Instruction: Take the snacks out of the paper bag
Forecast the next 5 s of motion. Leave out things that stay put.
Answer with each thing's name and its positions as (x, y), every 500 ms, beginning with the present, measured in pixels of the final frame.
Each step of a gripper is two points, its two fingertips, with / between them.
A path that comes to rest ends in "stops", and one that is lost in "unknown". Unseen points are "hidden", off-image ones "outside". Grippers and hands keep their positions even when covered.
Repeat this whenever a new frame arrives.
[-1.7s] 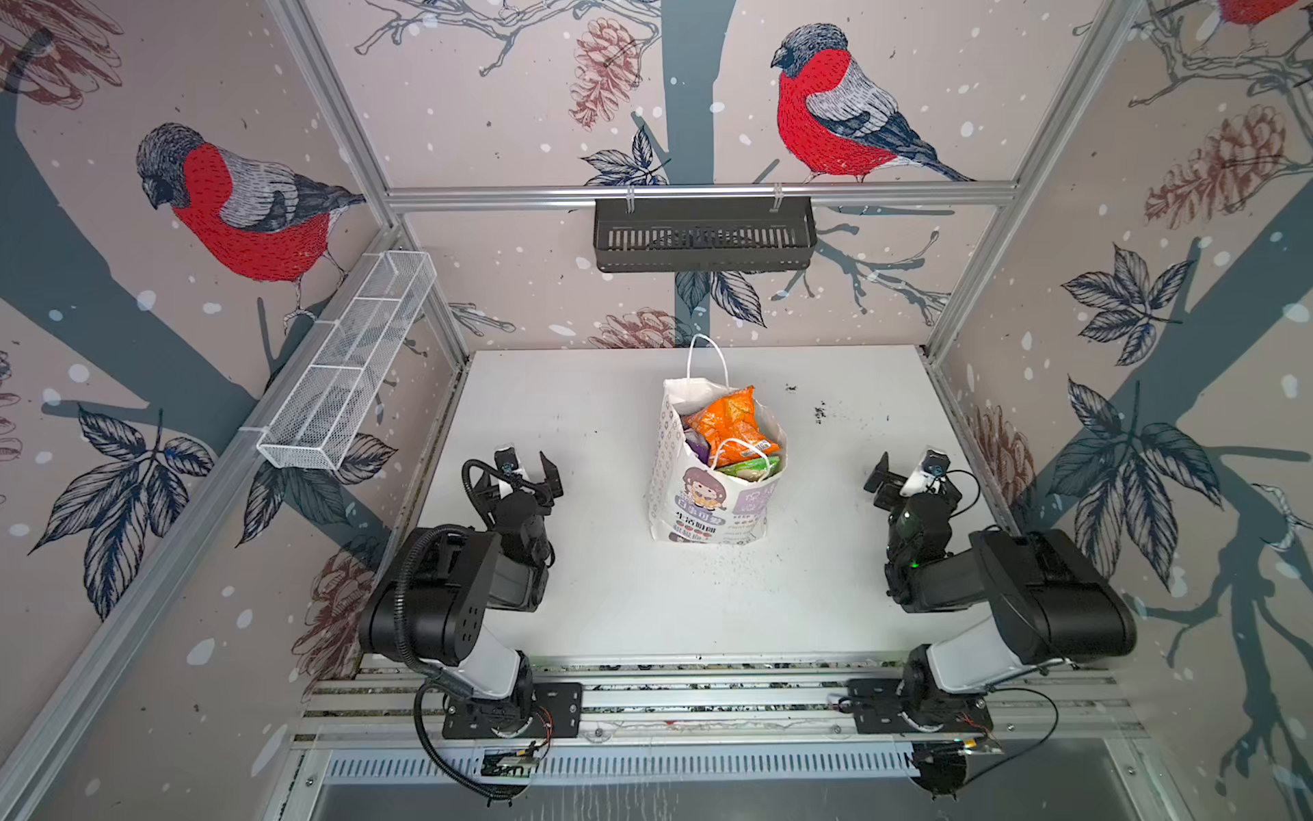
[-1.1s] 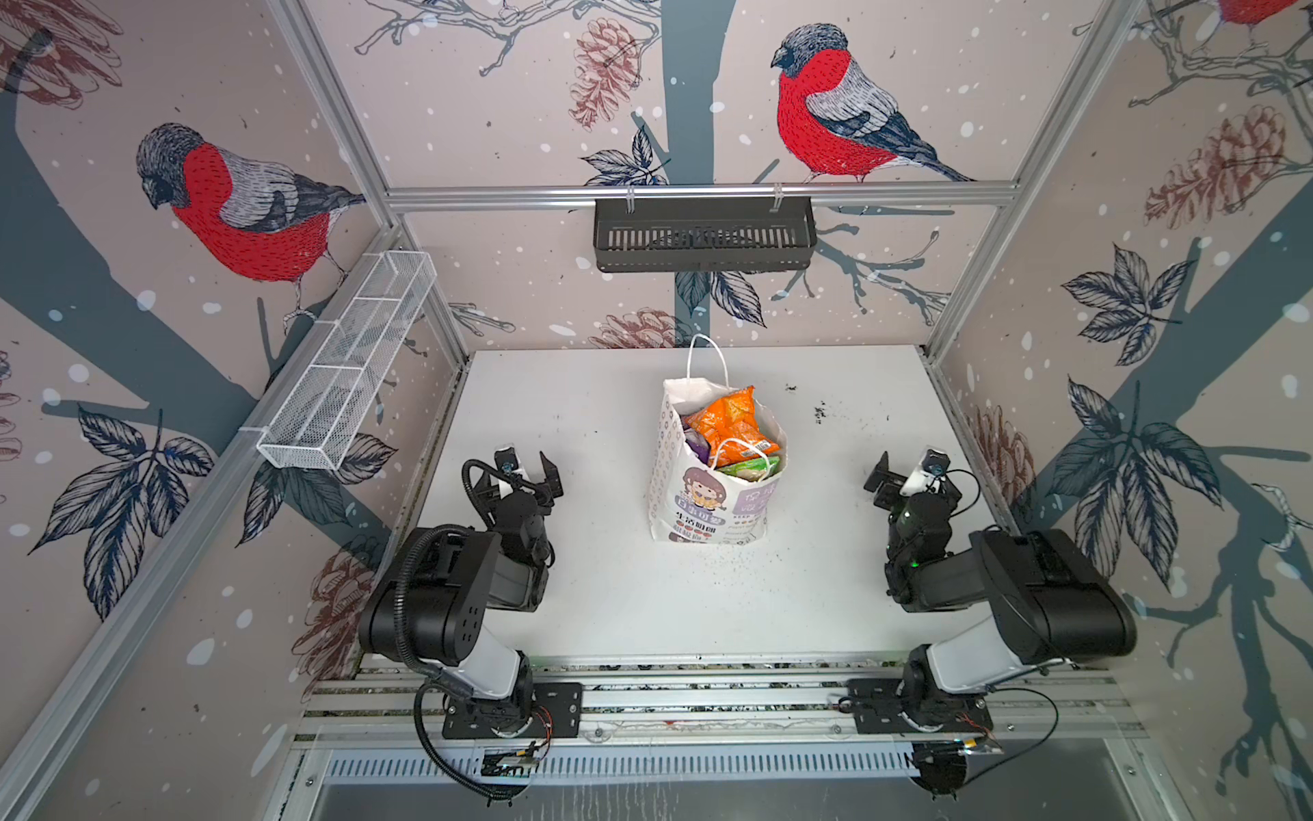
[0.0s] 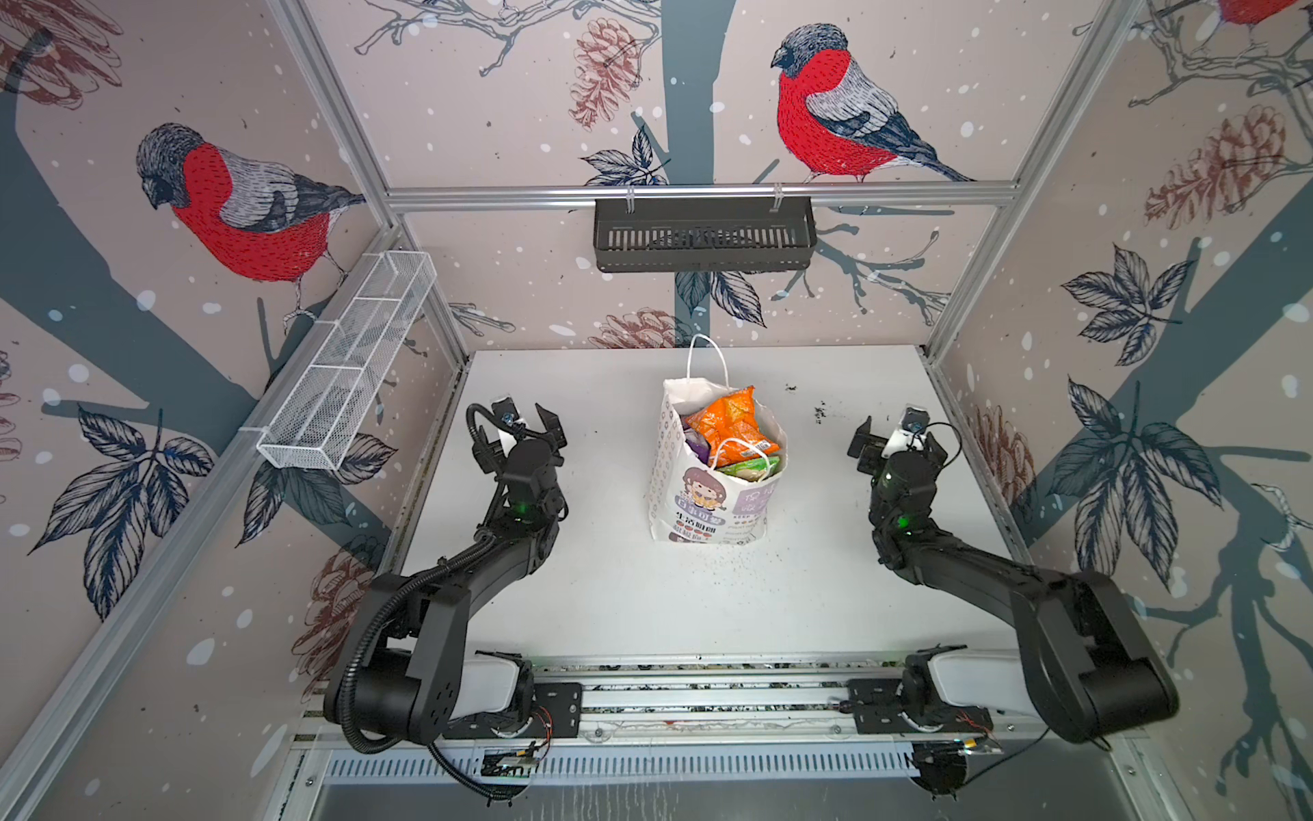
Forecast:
white printed paper bag: (714, 464) (714, 464) (714, 464) (714, 463) (714, 462) (702, 452) (683, 440) (671, 431) stops
orange snack packet: (730, 425) (730, 425) (730, 424) (729, 423) (728, 421) (717, 415) (702, 409) (688, 398) (682, 390) stops
purple snack packet: (697, 445) (697, 445) (697, 445) (696, 442) (695, 439) (679, 429) (667, 423) (653, 413) stops
green snack packet: (747, 470) (747, 470) (747, 469) (747, 466) (747, 462) (733, 459) (711, 454) (697, 441) stops
robot's left gripper: (485, 426)/(536, 407) (575, 386)/(627, 375) (618, 400)/(671, 399) (639, 398)/(676, 399) (654, 405)/(668, 406) (659, 393)/(660, 393) (636, 363)/(637, 363) (630, 361)/(631, 361) (630, 357)/(631, 357) (592, 358)/(627, 355) (575, 361)/(617, 356)
robot's right gripper: (870, 421)/(925, 436) (835, 405)/(887, 415) (820, 426)/(872, 432) (815, 433)/(867, 436) (816, 434)/(868, 437) (814, 434)/(866, 436) (785, 415)/(836, 412) (728, 390)/(773, 380) (684, 406)/(724, 394) (675, 401)/(716, 389) (661, 389)/(702, 374)

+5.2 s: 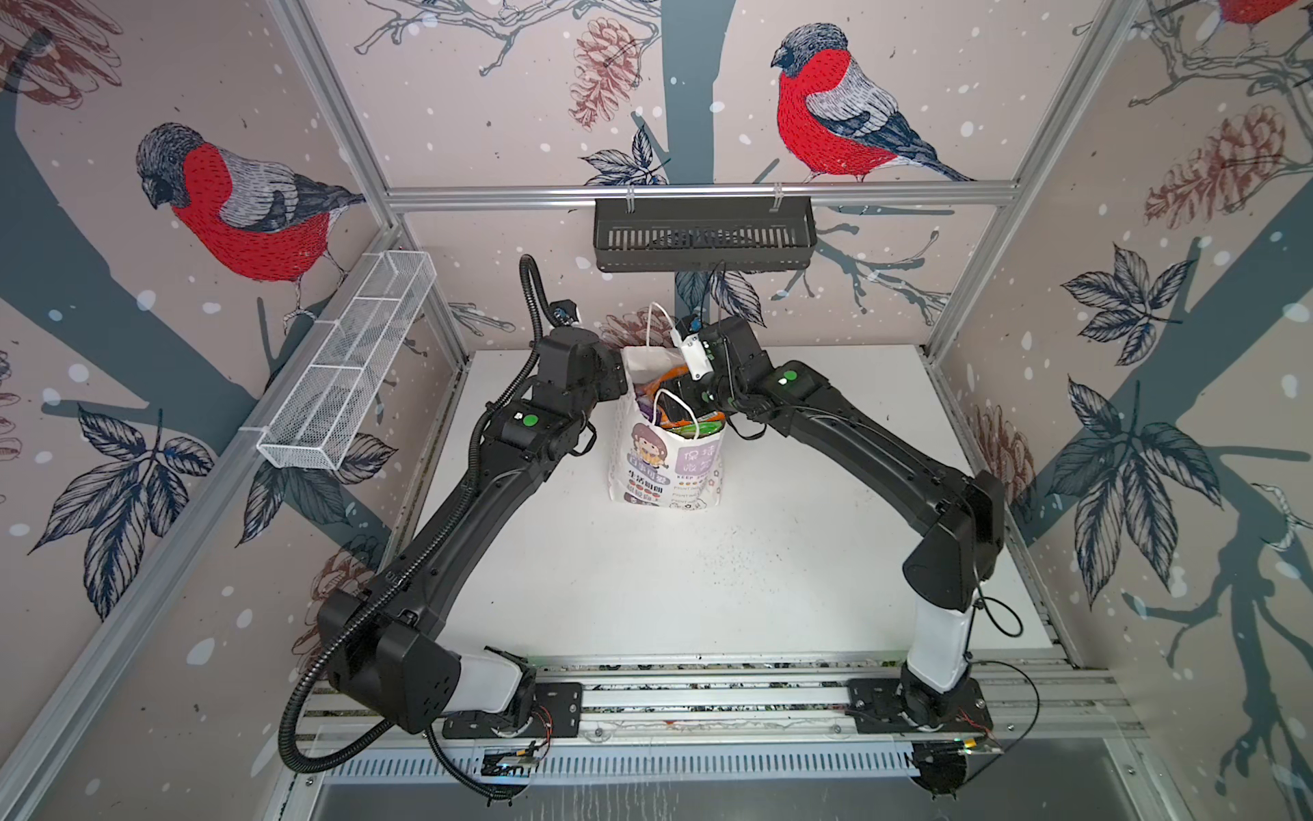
orange snack packet: (675, 398) (675, 396) (675, 396) (679, 390) (695, 357) (779, 367) (824, 418) (832, 448) stops
robot's left gripper: (571, 361)/(614, 355) (571, 363)/(616, 357) (575, 377)/(620, 373) (584, 398)/(629, 397) (592, 396)/(637, 397) (595, 378)/(640, 376) (607, 373)/(652, 371) (617, 378)/(648, 378) (633, 382)/(634, 382) (617, 365)/(618, 365) (618, 343)/(619, 343)
robot's right gripper: (655, 397)/(693, 383) (666, 403)/(708, 387) (675, 397)/(697, 389) (684, 384)/(687, 383) (704, 355)/(706, 354) (803, 343)/(805, 343) (811, 394)/(824, 395) (793, 401)/(843, 407) stops

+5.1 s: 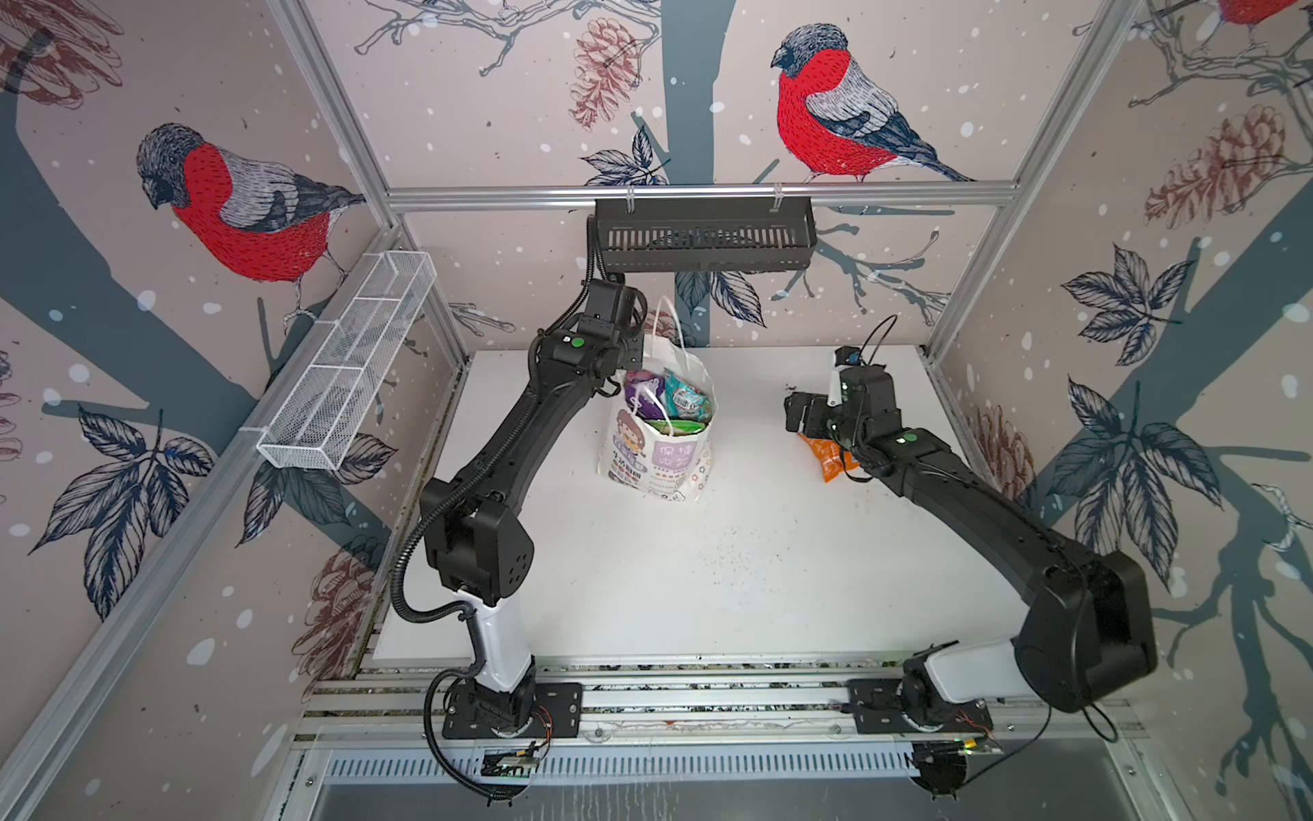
robot's left gripper: (617, 342)/(619, 342) (619, 333)/(621, 333) (627, 328)/(628, 329) (606, 336)/(639, 337) (597, 363)/(636, 365) (606, 359)/(634, 361) (612, 358)/(626, 360) (620, 360)/(622, 360) (619, 358)/(620, 359) (618, 355)/(620, 355) (619, 348)/(620, 348)
robot's right gripper: (786, 402)/(835, 406) (782, 403)/(831, 406) (766, 410)/(810, 406) (760, 415)/(802, 409) (766, 416)/(810, 411) (771, 420)/(815, 415) (775, 422)/(820, 418) (777, 425)/(823, 422) stops

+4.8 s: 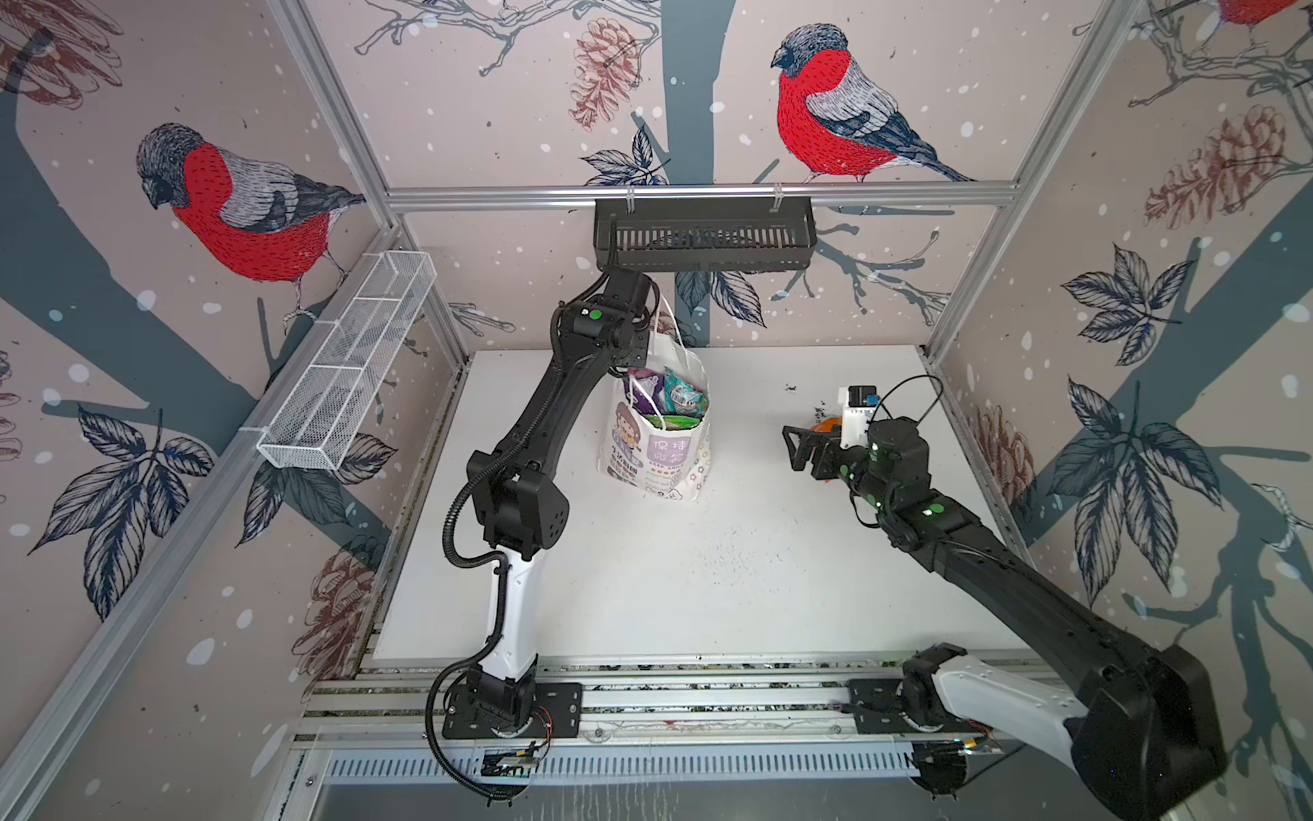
robot's left gripper: (618, 350)/(620, 350) (618, 347)/(620, 347) (619, 345)/(620, 346) (619, 345)/(620, 346) (620, 347)/(622, 347) (620, 346)/(622, 346) (623, 339)/(625, 339) (624, 339)/(625, 339) (619, 342)/(627, 343) (611, 342)/(641, 346) (644, 356)/(670, 361)

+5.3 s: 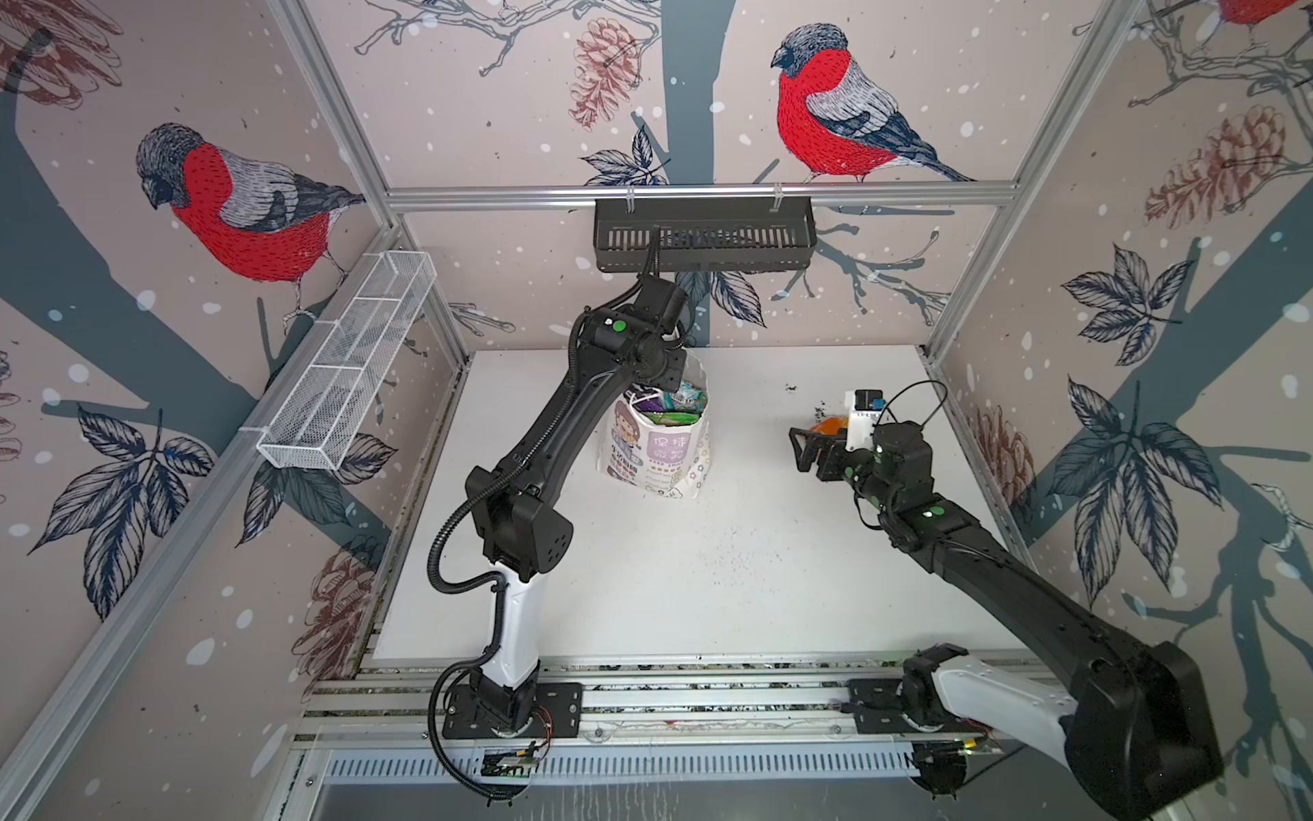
green snack packet: (671, 421) (671, 421) (671, 421) (671, 421) (671, 421) (671, 421) (671, 421) (670, 421) (667, 421) (647, 417) (622, 406)
robot's left gripper: (646, 369)/(673, 376) (648, 388)/(675, 397) (665, 402)/(667, 402) (651, 370)/(653, 370) (646, 353)/(652, 355) (616, 346)/(647, 350) (621, 363)/(656, 366) (591, 388)/(627, 392) (610, 398)/(625, 399) (611, 404)/(612, 404) (589, 367)/(589, 367)
robot's right gripper: (792, 432)/(837, 432) (796, 433)/(841, 434) (787, 437)/(827, 431) (789, 436)/(829, 430) (790, 434)/(831, 429) (789, 429)/(833, 427) (791, 435)/(835, 435) (802, 438)/(846, 438) (805, 441)/(850, 442) (812, 445)/(859, 446) (813, 445)/(861, 446)

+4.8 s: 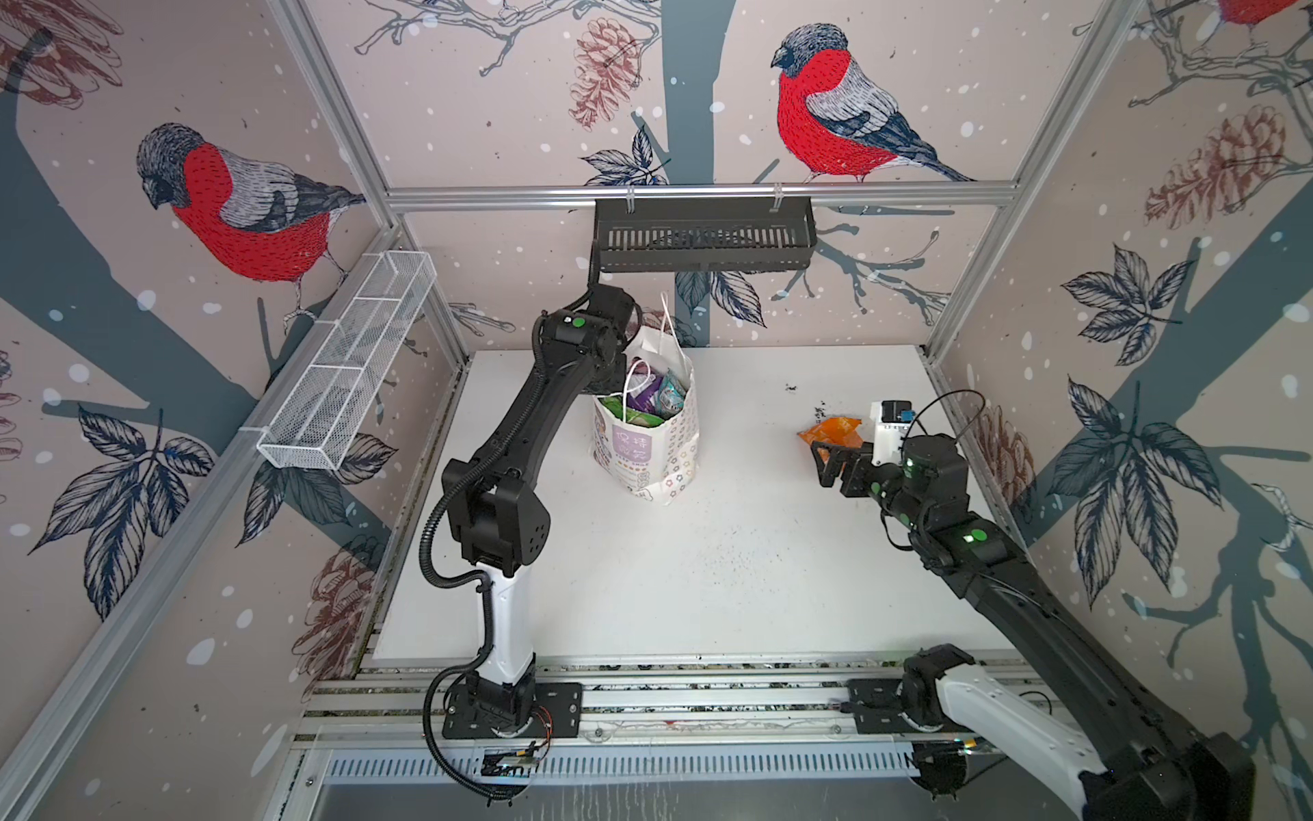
white printed paper bag: (646, 415) (634, 406) (655, 418) (665, 432) stops
purple snack packet: (646, 388) (638, 378) (666, 397) (673, 411) (671, 419) (667, 423) (669, 425) (669, 425) (675, 385) (660, 401) (659, 402)
green snack packet: (630, 413) (611, 396) (641, 419) (648, 434) stops
robot's left gripper: (593, 385)/(595, 385) (592, 349)/(593, 349) (632, 349)/(634, 349) (640, 371)/(642, 372) (627, 362)/(630, 362) (585, 352)/(621, 353) (576, 357)/(616, 358) (572, 362)/(613, 363) (574, 364)/(621, 364) stops
robot's right gripper: (813, 445)/(861, 446) (814, 445)/(862, 447) (816, 449)/(863, 452) (800, 453)/(846, 453) (712, 398)/(757, 389) (649, 407)/(690, 392) (636, 406)/(661, 396) (650, 394)/(652, 393) (673, 352)/(675, 351) (702, 319)/(704, 318) (656, 386)/(688, 373)

